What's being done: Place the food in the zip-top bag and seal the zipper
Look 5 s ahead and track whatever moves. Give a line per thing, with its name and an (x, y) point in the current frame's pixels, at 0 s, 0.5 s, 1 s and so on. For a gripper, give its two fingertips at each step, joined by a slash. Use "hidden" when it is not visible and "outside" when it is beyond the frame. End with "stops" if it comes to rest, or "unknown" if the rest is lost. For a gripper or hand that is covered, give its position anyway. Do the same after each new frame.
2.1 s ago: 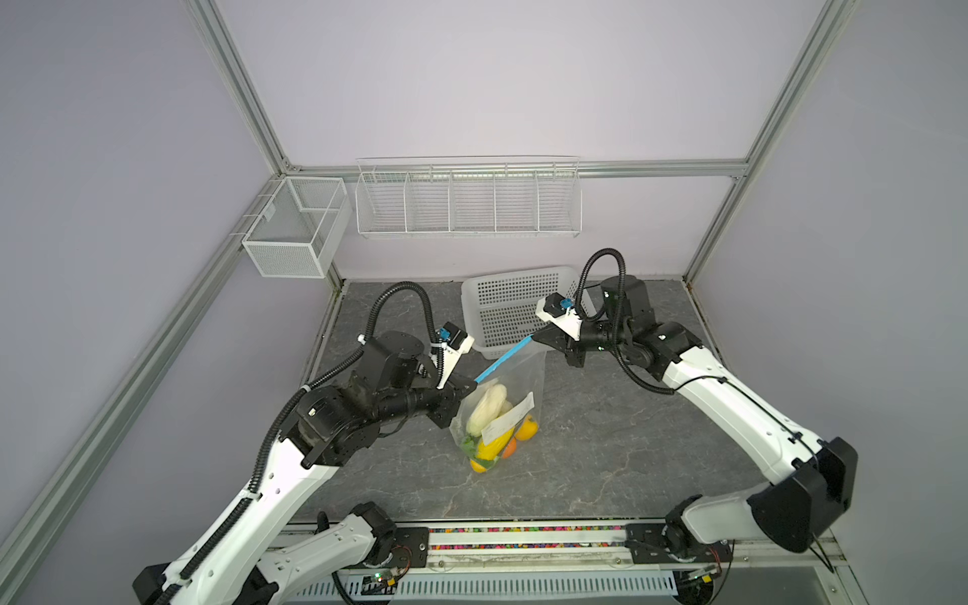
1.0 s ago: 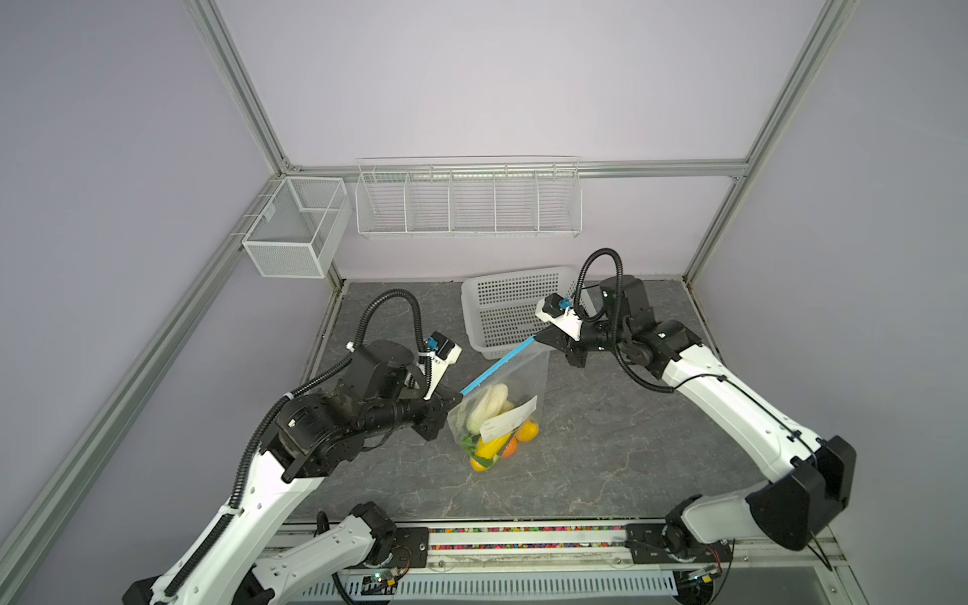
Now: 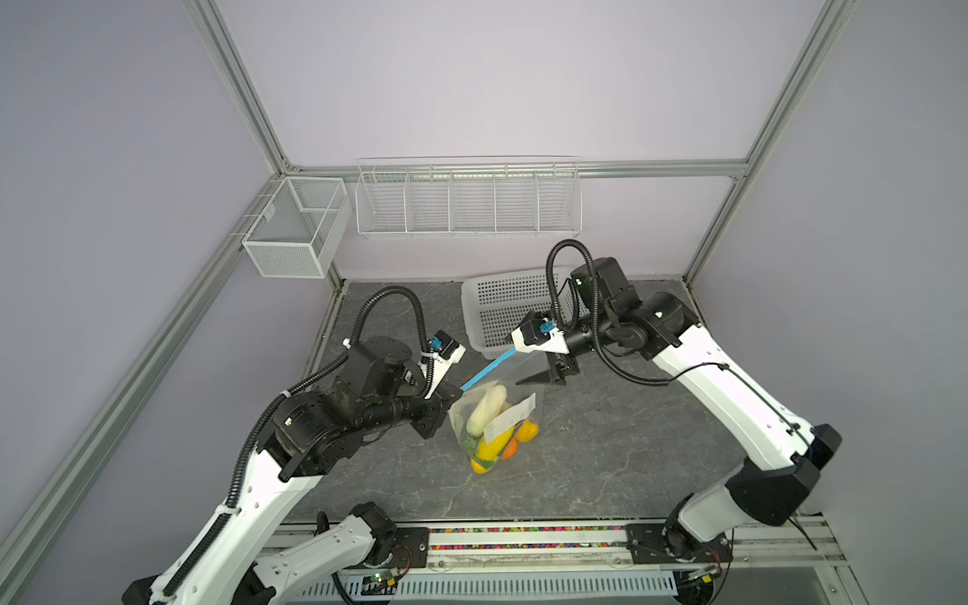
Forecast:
clear zip-top bag with blue zipper, filled with toy food: (496, 408) (490, 416) (490, 415) (490, 415) (490, 395) (511, 362) (512, 380) (494, 374) (481, 370) (521, 374) (547, 382)
left gripper: (461, 390)/(463, 393) (461, 387)/(463, 390) (461, 388)/(463, 391) (461, 388)/(464, 393) (448, 372)/(475, 395) (436, 371)/(466, 385) (434, 388)/(463, 397) (428, 391)/(457, 395) (426, 390)/(456, 390) (436, 388)/(464, 390) (449, 387)/(473, 391)
right gripper: (514, 349)/(516, 383) (500, 347)/(506, 376) (496, 346)/(498, 367) (490, 355)/(490, 362) (496, 345)/(495, 349) (512, 325)/(512, 330) (515, 343)/(515, 347) (504, 337)/(504, 342) (507, 335)/(507, 340) (560, 351)/(560, 355) (594, 374)/(594, 379)

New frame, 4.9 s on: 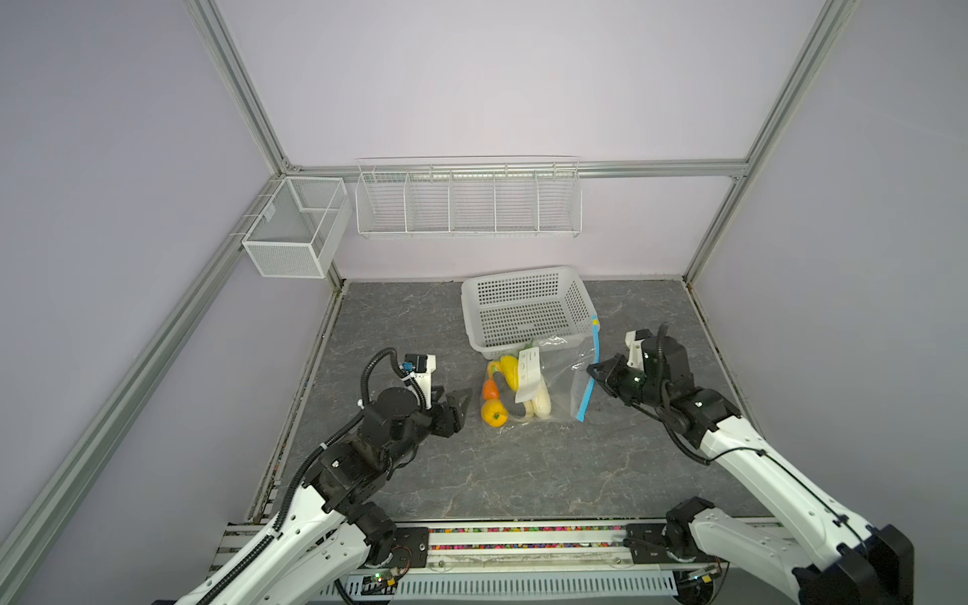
clear zip-top bag with blue zipper, filled with toy food: (541, 378) (560, 392) (572, 401) stops
left gripper: (445, 387)/(470, 390) (463, 389)/(482, 396) (488, 396)/(499, 406) (499, 401)/(509, 409) (506, 405)/(514, 411) (505, 405)/(513, 412) (502, 405)/(511, 412) (490, 407)/(505, 413) (469, 420)/(486, 423) (520, 407)/(531, 414) (515, 410)/(525, 417)
right gripper: (587, 366)/(587, 371) (612, 394)/(612, 399) (623, 409)/(623, 414) (620, 407)/(620, 411) (619, 403)/(619, 408) (619, 401)/(619, 405) (618, 400)/(618, 405) (610, 402)/(611, 408) (597, 402)/(600, 408) (605, 398)/(607, 404) (603, 396)/(605, 402)

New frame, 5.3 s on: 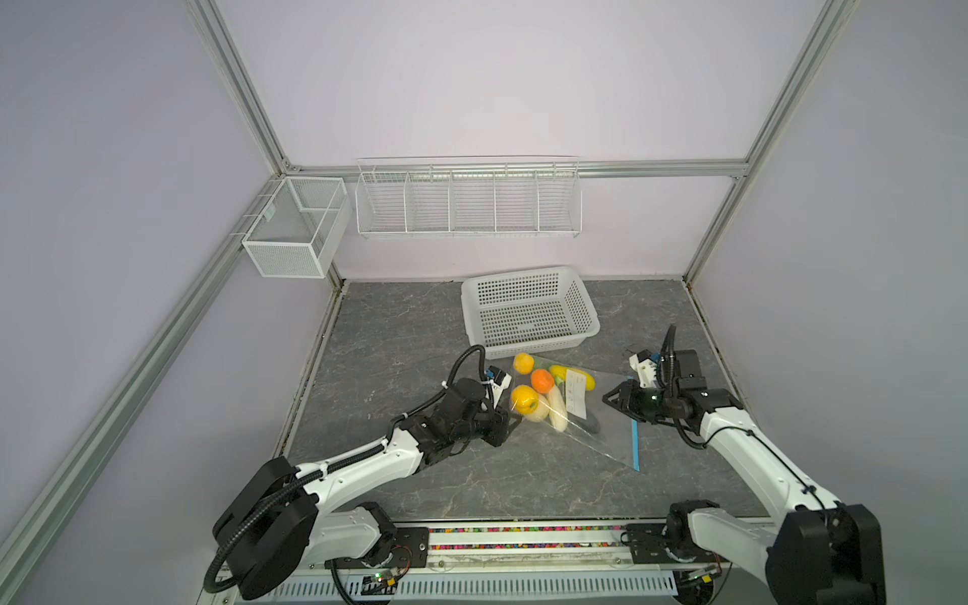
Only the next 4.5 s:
clear zip-top bag with blue zipper, filled with toy food: (575, 405) (575, 405) (569, 411) (558, 425) (554, 433) stops
left gripper: (511, 411)/(522, 419) (511, 414)/(517, 420) (506, 418)/(512, 424) (494, 440)/(501, 446) (487, 450)/(495, 458) (475, 414)/(489, 426) (417, 370)/(440, 366) (389, 367)/(408, 367) (385, 358)/(407, 356) (381, 354)/(404, 351)
right gripper: (602, 395)/(603, 401) (602, 393)/(603, 399) (599, 391)/(602, 397) (593, 390)/(595, 396) (587, 389)/(589, 395) (579, 381)/(582, 389) (610, 361)/(614, 387) (628, 364)/(626, 387) stops

